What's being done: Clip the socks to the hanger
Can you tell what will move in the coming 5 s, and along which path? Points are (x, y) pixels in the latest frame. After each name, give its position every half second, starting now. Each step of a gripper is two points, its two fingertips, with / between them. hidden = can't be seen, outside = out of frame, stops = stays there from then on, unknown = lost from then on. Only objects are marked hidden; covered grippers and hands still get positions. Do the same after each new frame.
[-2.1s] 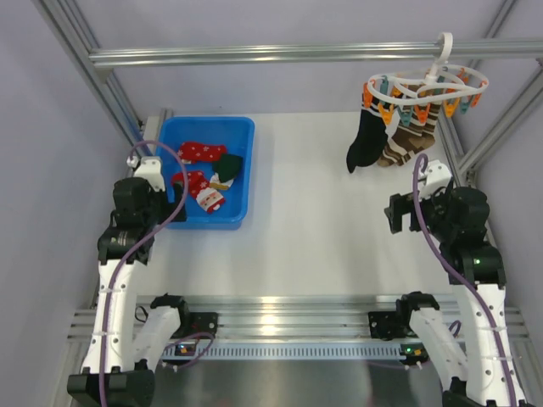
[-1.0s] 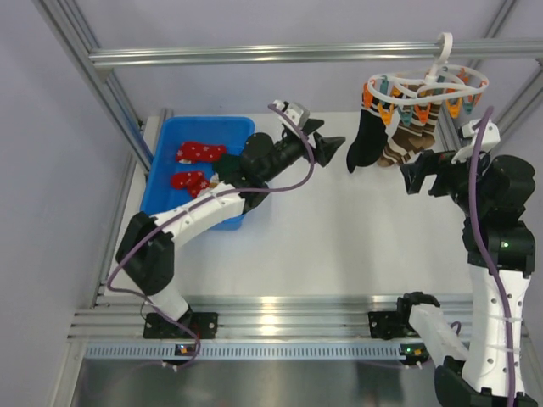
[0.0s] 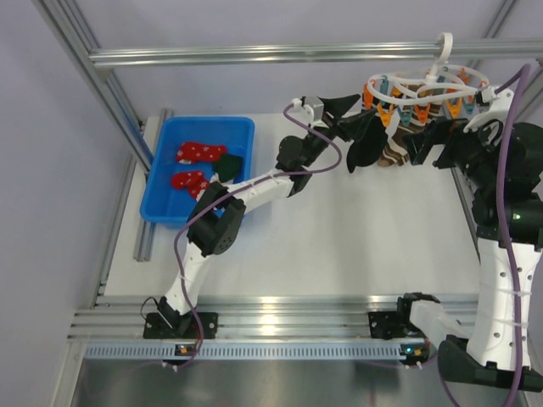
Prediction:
robot's left gripper: (360, 96)/(375, 108) (363, 97)/(375, 106) (365, 99)/(370, 103) (369, 102)/(375, 106) (372, 111)/(376, 113) (378, 120)/(382, 122) (388, 136)/(388, 136) (357, 146)/(368, 159) (364, 127)/(369, 142) (383, 121)/(386, 134) (388, 115)/(391, 128)
robot's right gripper: (405, 135)/(441, 132) (401, 134)/(435, 132) (402, 125)/(430, 126) (410, 112)/(429, 115) (399, 127)/(414, 131) (379, 120)/(395, 127) (387, 109)/(401, 118) (390, 110)/(405, 116) (391, 110)/(409, 116) (387, 112)/(406, 116) (385, 112)/(405, 116)

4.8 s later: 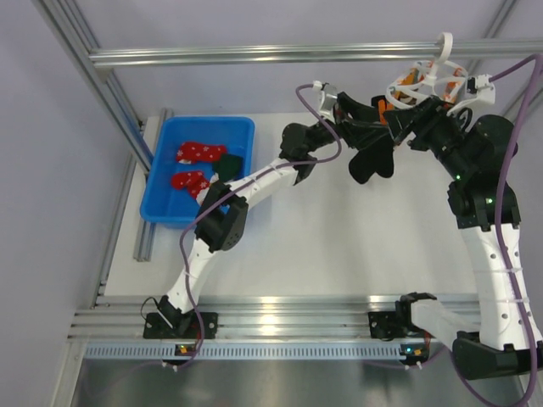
robot's left gripper: (388, 113)/(391, 126) (389, 111)/(392, 124) (392, 116)/(392, 120) (385, 111)/(387, 116) (383, 109)/(385, 115) (383, 110)/(385, 115) (385, 110)/(387, 115) (385, 110)/(389, 120) (393, 133)/(397, 147) (380, 114)/(388, 128) (383, 116)/(388, 129)
robot's right gripper: (385, 112)/(405, 116) (384, 113)/(404, 116) (385, 113)/(406, 116) (385, 114)/(403, 116) (381, 111)/(400, 112) (371, 115)/(390, 114) (375, 105)/(392, 104) (379, 104)/(380, 104) (375, 100)/(375, 100) (384, 94)/(385, 94) (391, 90)/(392, 90)

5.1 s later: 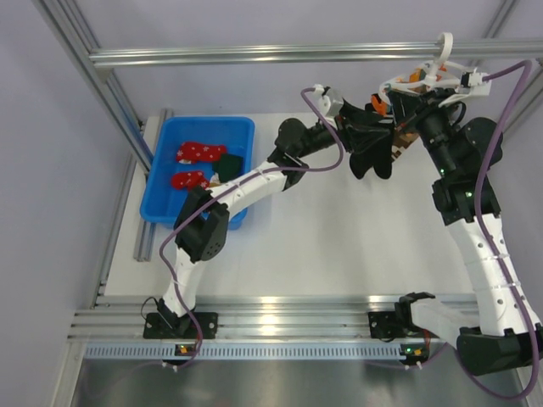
robot's left gripper: (383, 117)/(388, 130) (383, 125)/(388, 137) (384, 112)/(388, 124) (380, 116)/(382, 120) (380, 112)/(383, 117) (375, 111)/(378, 116) (374, 113)/(378, 117) (373, 110)/(377, 115) (377, 114)/(380, 118) (373, 132)/(383, 148) (361, 122)/(366, 134)
robot's right gripper: (392, 90)/(393, 90) (400, 93)/(401, 93) (406, 94)/(407, 94) (404, 92)/(405, 92) (397, 101)/(404, 101) (389, 115)/(397, 115) (381, 113)/(397, 121) (382, 102)/(394, 112) (387, 106)/(389, 108) stops

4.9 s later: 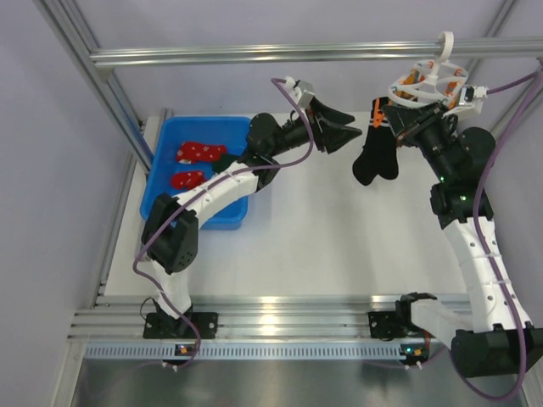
robot's left gripper: (355, 118)/(361, 131) (374, 122)/(376, 132) (383, 112)/(386, 120) stops
robot's right gripper: (387, 106)/(388, 107) (387, 105)/(389, 106) (386, 106)/(388, 106) (383, 108)/(394, 114) (382, 111)/(398, 115) (378, 110)/(395, 113) (375, 111)/(392, 112) (372, 113)/(393, 110) (372, 108)/(394, 107) (373, 101)/(393, 102) (377, 99)/(389, 100)

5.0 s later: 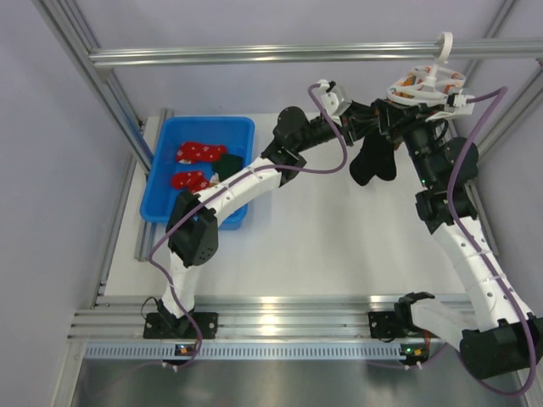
red Santa sock: (199, 189) (199, 189) (199, 189) (199, 189) (199, 189) (199, 189) (199, 189) (199, 190) (196, 186) (205, 171) (263, 139)
robot's left gripper: (386, 114)/(388, 118) (384, 118)/(389, 133) (311, 121)/(320, 135) (198, 147)/(212, 153) (192, 164)/(206, 169) (197, 178)/(205, 190) (205, 182)/(205, 197) (207, 192)/(206, 200) (202, 192)/(202, 192) (199, 166)/(199, 166) (258, 123)/(258, 123)

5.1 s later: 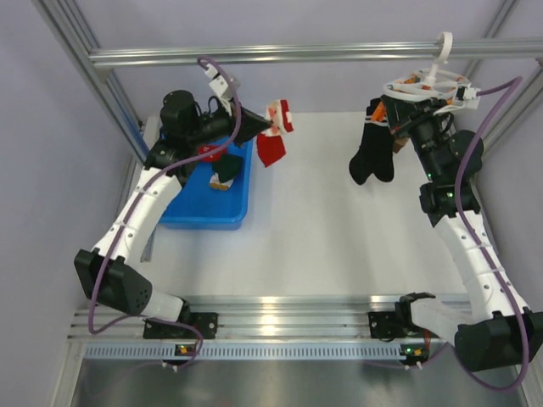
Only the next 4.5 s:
red Santa sock: (274, 134) (346, 164) (357, 156) (362, 149) (367, 145) (366, 146) (362, 148) (354, 150) (351, 147) (352, 140)
robot's left gripper: (271, 123)/(271, 123) (342, 150)/(342, 150) (355, 146)/(355, 146) (360, 137)/(360, 137) (364, 133)/(364, 133) (365, 132)/(365, 132) (364, 133)/(364, 133) (352, 128)/(353, 129) (338, 131)/(348, 141) (385, 123)/(390, 142)
robot's right gripper: (386, 95)/(387, 96) (385, 94)/(387, 95) (385, 93)/(386, 94) (385, 94)/(386, 94) (385, 94)/(386, 94) (376, 99)/(382, 100) (374, 104)/(385, 106) (377, 142)/(385, 142) (404, 134)/(417, 132) (410, 115)/(422, 113)

